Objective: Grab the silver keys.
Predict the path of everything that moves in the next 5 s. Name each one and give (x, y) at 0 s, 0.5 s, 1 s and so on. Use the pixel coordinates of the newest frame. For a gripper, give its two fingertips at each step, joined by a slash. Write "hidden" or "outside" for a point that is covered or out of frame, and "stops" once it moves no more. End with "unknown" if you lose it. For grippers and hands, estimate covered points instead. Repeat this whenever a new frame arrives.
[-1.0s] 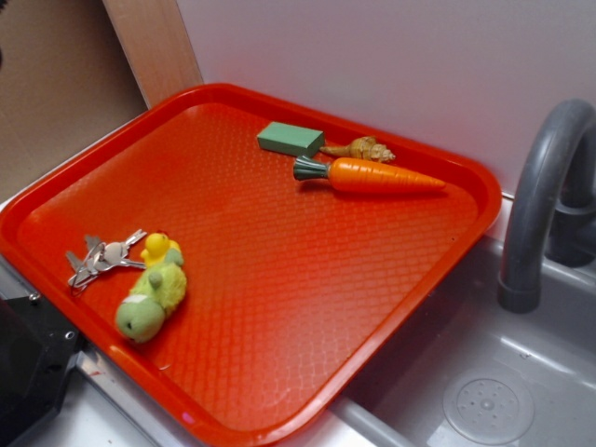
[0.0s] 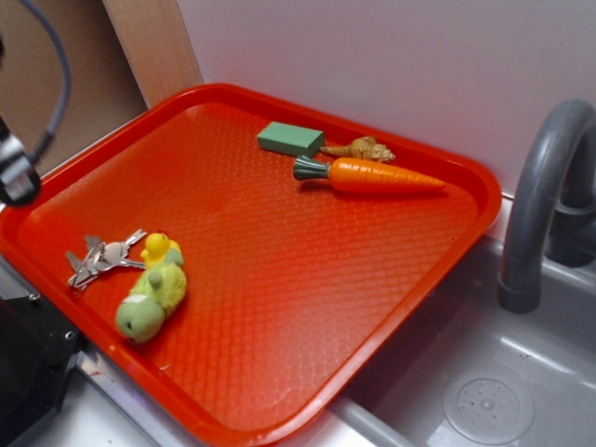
robot's right gripper: outside/(26, 183) (78, 201)/(110, 227) (71, 233)/(117, 264) (27, 215)/(74, 238) (76, 224)/(123, 240) (99, 227)/(143, 243) (114, 235)/(144, 248) (92, 215)/(120, 226) (64, 237)/(97, 260) (75, 253)/(109, 279) (75, 257)/(96, 273)

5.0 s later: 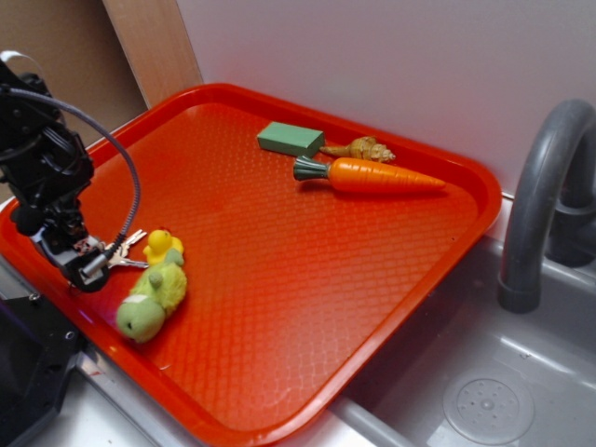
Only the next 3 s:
silver keys: (104, 259) (104, 257) (109, 248) stops
robot's right gripper: (75, 257)/(96, 273) (78, 255)/(88, 262) (90, 250)/(104, 258) (83, 240)/(117, 260) (84, 248)/(119, 269) (95, 257)/(109, 266) (97, 203)/(107, 209)

